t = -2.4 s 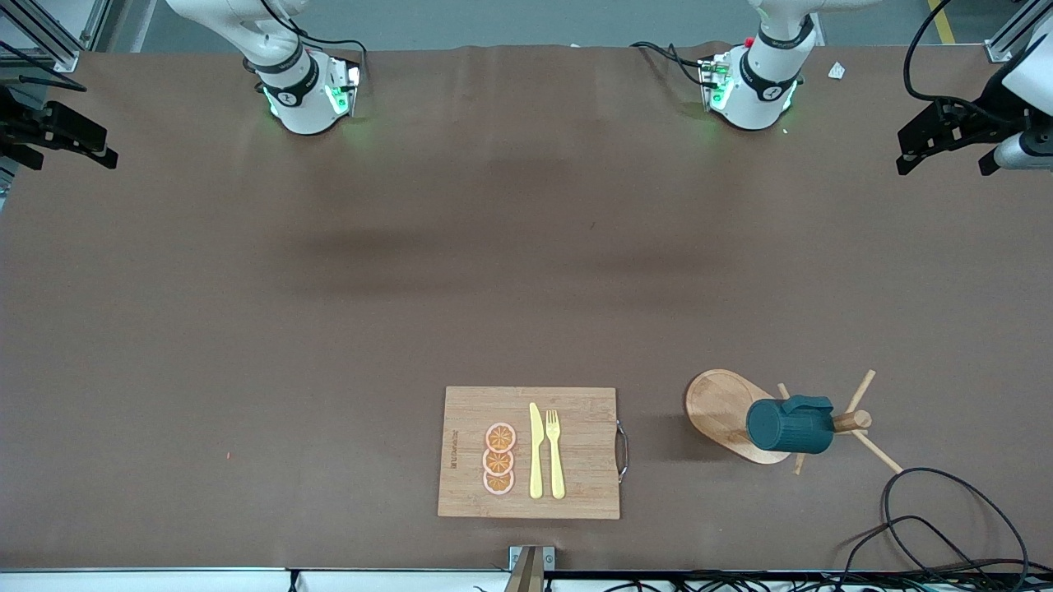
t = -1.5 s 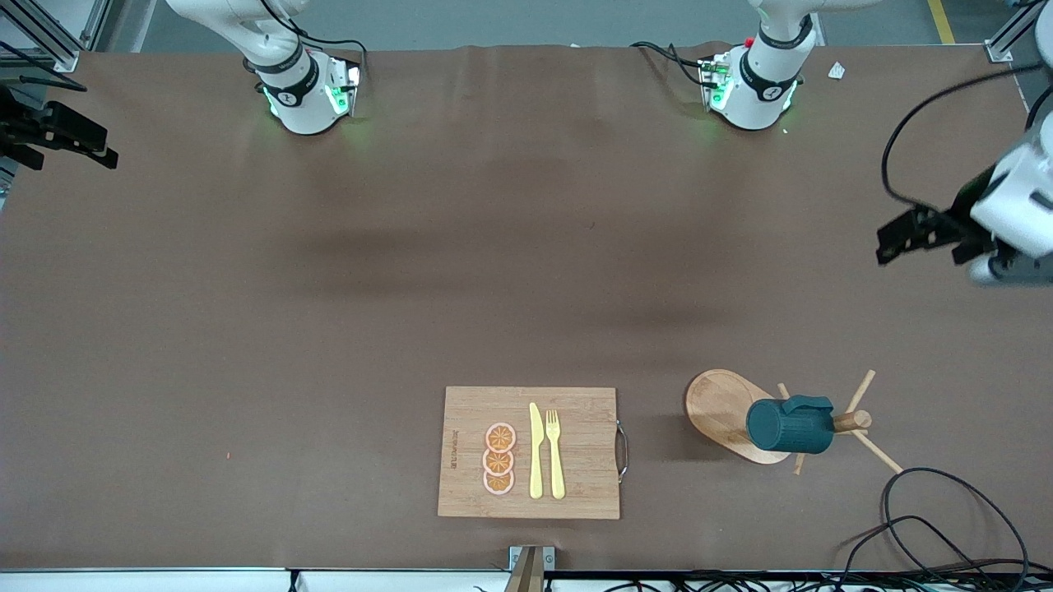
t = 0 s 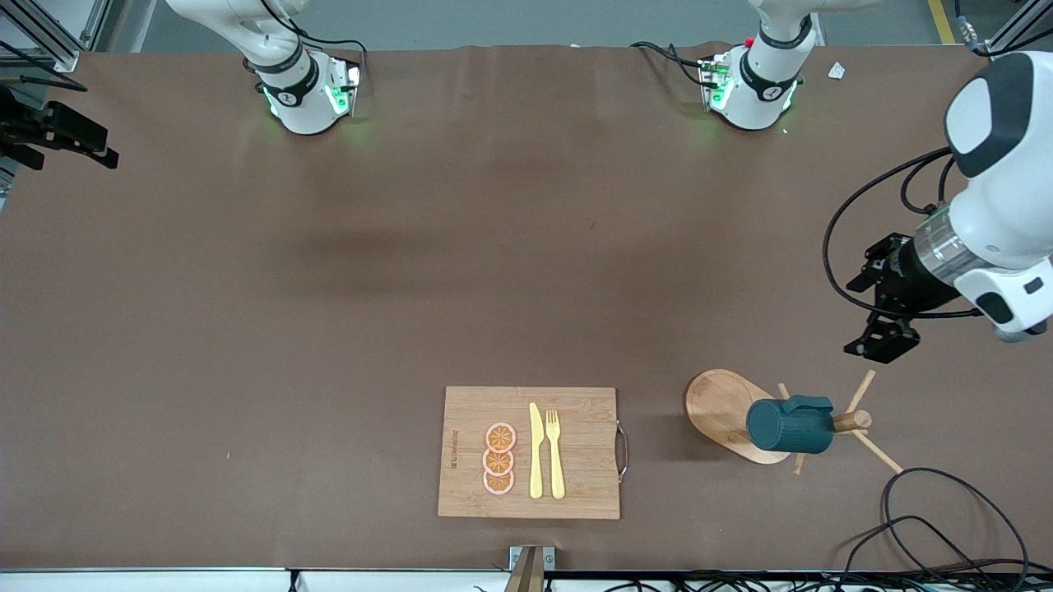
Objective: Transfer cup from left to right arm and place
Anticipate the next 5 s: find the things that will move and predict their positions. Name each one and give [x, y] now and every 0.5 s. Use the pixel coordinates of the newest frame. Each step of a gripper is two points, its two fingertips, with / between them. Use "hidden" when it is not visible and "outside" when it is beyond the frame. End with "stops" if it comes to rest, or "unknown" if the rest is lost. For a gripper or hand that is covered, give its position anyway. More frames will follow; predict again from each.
dark teal cup: [790, 424] [790, 424] [790, 424] [790, 424] [790, 424] [790, 424] [790, 424] [788, 429] [784, 435] [765, 437] [692, 416]
robot's left gripper: [851, 350]/[852, 292] [877, 379]/[859, 321] [849, 403]/[825, 350] [828, 420]/[805, 368] [823, 433]/[799, 382] [815, 440]/[788, 390] [808, 450]/[781, 401] [804, 456]/[778, 407] [801, 458]/[777, 414] [794, 466]/[768, 421] [694, 435]/[678, 390]

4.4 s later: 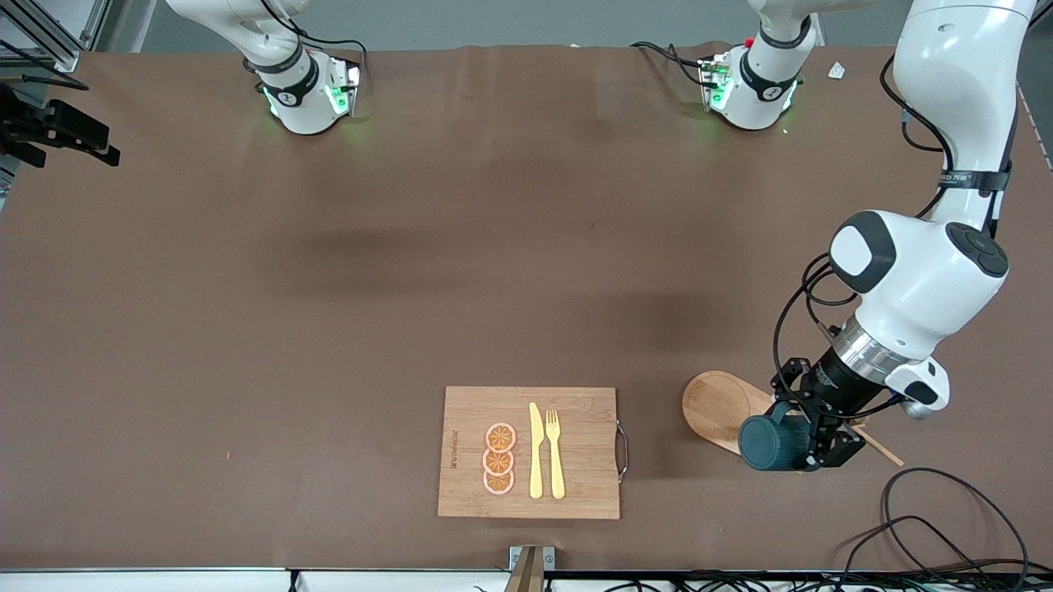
dark teal cup: [778, 441] [709, 422] [617, 391] [524, 361] [451, 335] [435, 321] [431, 303] [427, 286] [428, 275] stops
robot's left gripper: [798, 466]/[771, 422] [720, 445]/[701, 399] [557, 372]/[566, 336] [462, 350]/[495, 333] [427, 333]/[469, 333] [417, 316]/[456, 324] [412, 294]/[448, 303] [413, 284]/[448, 291] [410, 263]/[448, 270] [436, 239]/[475, 235] [471, 222]/[510, 209]
robot's right gripper: [47, 161]/[116, 160] [47, 161]/[116, 160] [40, 159]/[109, 158] [53, 185]/[119, 186] [65, 222]/[125, 226] [71, 242]/[130, 246] [147, 287]/[200, 299] [197, 294]/[244, 311] [257, 282]/[302, 301] [305, 272]/[345, 292] [349, 264]/[392, 278]

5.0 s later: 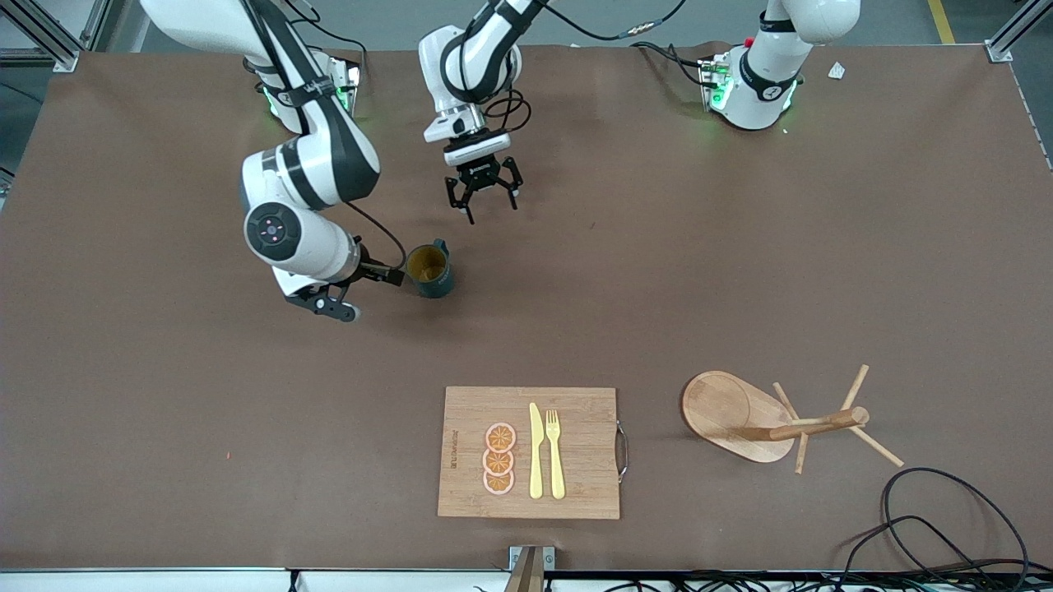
dark teal cup: [429, 270] [429, 270] [429, 270] [429, 270] [424, 271] [314, 288] [259, 303] [242, 324] [231, 334] stops
robot's left gripper: [474, 223]/[513, 209] [523, 260]/[558, 235] [581, 315]/[612, 281] [633, 356]/[675, 323] [755, 370]/[809, 343] [873, 303]/[940, 282] [936, 247]/[1007, 233] [922, 227]/[992, 218] [896, 220]/[965, 209] [883, 219]/[952, 209] [879, 225]/[948, 215]
robot's right gripper: [351, 264]/[393, 277] [368, 259]/[410, 271] [386, 257]/[426, 267] [407, 260]/[417, 262] [402, 265]/[404, 265] [280, 292]/[282, 291] [225, 311]/[227, 309] [225, 340]/[225, 338] [207, 350]/[207, 348] [188, 349]/[201, 317] [137, 327]/[179, 290]

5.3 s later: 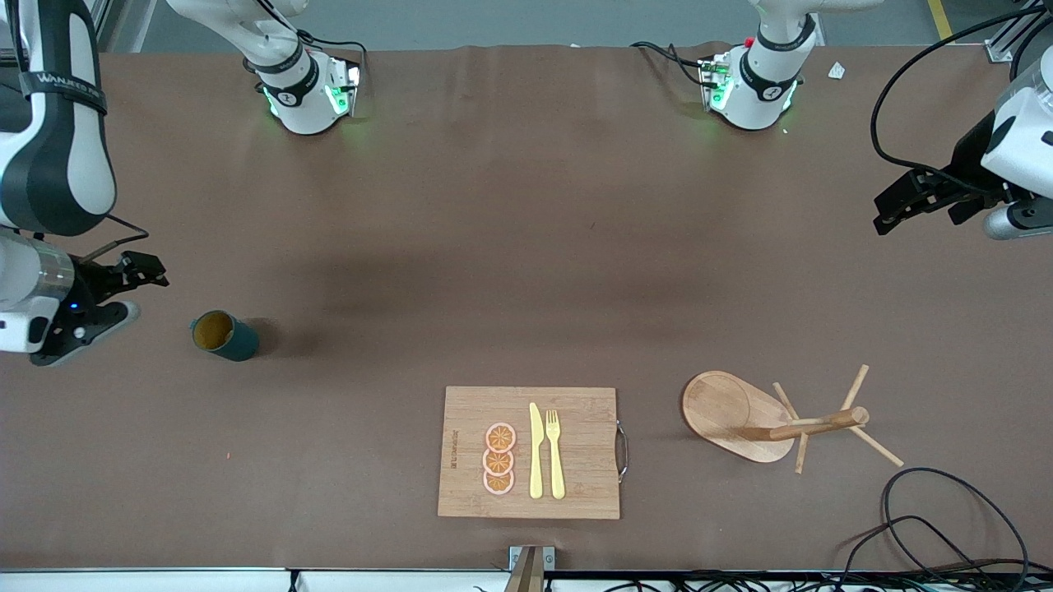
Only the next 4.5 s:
robot's right gripper: [112, 314]/[163, 282] [91, 282]/[152, 279] [73, 270]/[136, 270] [65, 273]/[130, 271] [70, 257]/[133, 258] [50, 236]/[116, 237] [40, 209]/[108, 208] [34, 184]/[102, 184] [40, 178]/[109, 176] [50, 174]/[120, 170]

